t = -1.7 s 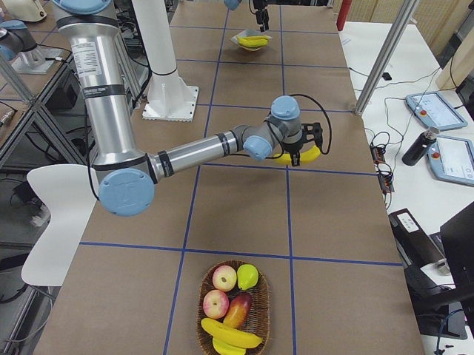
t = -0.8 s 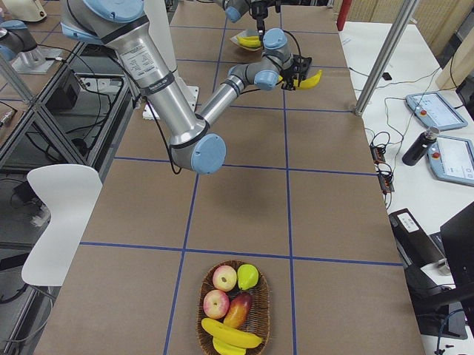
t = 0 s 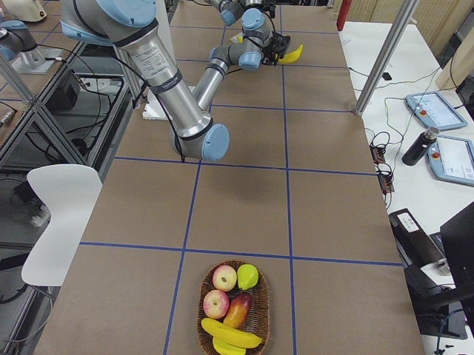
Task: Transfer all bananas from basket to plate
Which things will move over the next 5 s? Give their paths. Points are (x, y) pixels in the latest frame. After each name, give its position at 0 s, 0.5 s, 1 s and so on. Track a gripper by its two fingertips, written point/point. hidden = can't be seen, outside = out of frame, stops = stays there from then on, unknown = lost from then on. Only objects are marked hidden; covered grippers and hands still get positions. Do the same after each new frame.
curved yellow banana: (287, 56) (282, 54) (277, 52) (275, 50) (273, 49) (272, 49) (270, 47) (265, 33) (261, 25) (259, 25) (256, 29)
robot's left gripper: (256, 54)/(253, 48) (256, 54)/(253, 48) (256, 54)/(253, 49) (256, 54)/(253, 50) (255, 54)/(254, 51) (256, 54)/(254, 52) (257, 48)/(256, 47) (255, 37)/(256, 37) (249, 30)/(250, 31) stops
robot's right gripper: (278, 56)/(275, 63) (271, 53)/(268, 60) (267, 53)/(264, 60) (265, 50)/(262, 57) (265, 50)/(262, 57) (270, 40)/(265, 58) (285, 55)/(279, 74) (290, 91)/(285, 109) (290, 121)/(287, 139) (285, 149)/(284, 169) (279, 163)/(279, 185)

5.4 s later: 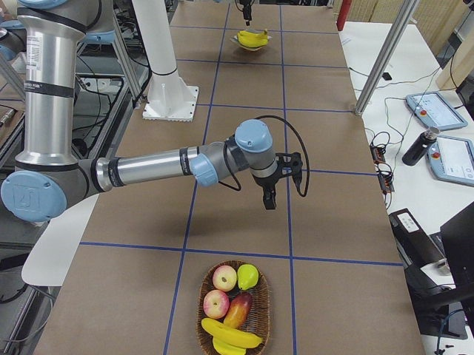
long yellow banana: (230, 334) (230, 334) (230, 335) (230, 336) (230, 336) (236, 333) (243, 328) (255, 317) (276, 283) (286, 214) (297, 149)
robot's left gripper: (250, 29)/(248, 33) (250, 30)/(247, 33) (251, 30)/(248, 33) (251, 30)/(248, 33) (251, 30)/(248, 33) (251, 30)/(248, 33) (251, 30)/(248, 33) (252, 30)/(249, 32) (258, 31)/(254, 33) (264, 33)/(259, 32) (266, 35)/(260, 31)
robot's right gripper: (273, 183)/(273, 207) (264, 236)/(267, 264) (252, 294)/(255, 327) (250, 320)/outside (242, 324)/outside (236, 329)/(233, 352) (247, 326)/(246, 341) (268, 313)/(268, 329) (291, 273)/(290, 287) (302, 210)/(300, 221) (303, 145)/(300, 154)

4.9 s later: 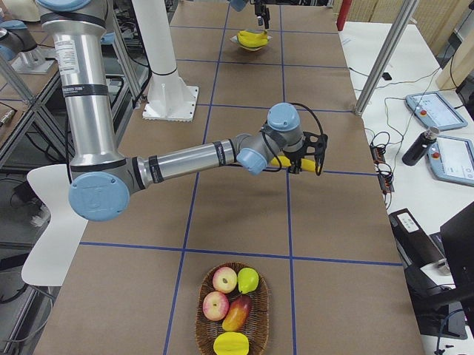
long yellow banana: (294, 163) (300, 114) (290, 90) (280, 66) (272, 56) (266, 54) (263, 52) (258, 46) (252, 35) stops
robot's left gripper: (266, 34)/(260, 31) (265, 37)/(259, 31) (260, 50)/(254, 44) (258, 54)/(252, 47) (258, 54)/(252, 47) (257, 54)/(254, 51) (258, 55)/(256, 53) (255, 52)/(253, 51) (254, 43)/(251, 44) (252, 38)/(249, 40) (252, 38)/(247, 41)
robot's right gripper: (302, 161)/(300, 171) (302, 105)/(299, 114) (292, 69)/(288, 77) (279, 53)/(276, 61) (271, 50)/(268, 58) (269, 47)/(265, 57) (276, 44)/(270, 63) (279, 65)/(273, 82) (282, 93)/(279, 109) (286, 105)/(283, 121) (287, 107)/(284, 123)

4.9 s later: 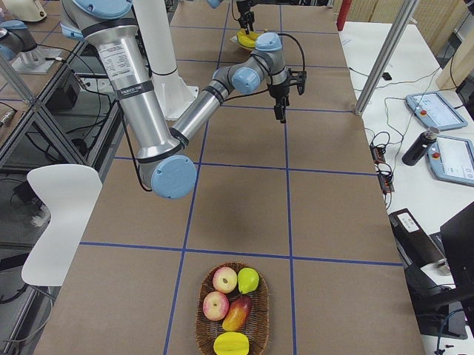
robot's left gripper: (252, 38)/(247, 41) (254, 37)/(247, 41) (259, 27)/(253, 32) (266, 6)/(260, 13) outside/(261, 4) outside/(261, 1) outside/(260, 1) outside/(258, 1) outside/(255, 2) outside/(249, 2) outside/(246, 3)
robot's right gripper: (287, 107)/(284, 123) (288, 109)/(285, 125) (288, 124)/(287, 140) (284, 151)/(286, 169) (277, 173)/(280, 194) (264, 200)/(268, 223) (252, 218)/(253, 243) stops

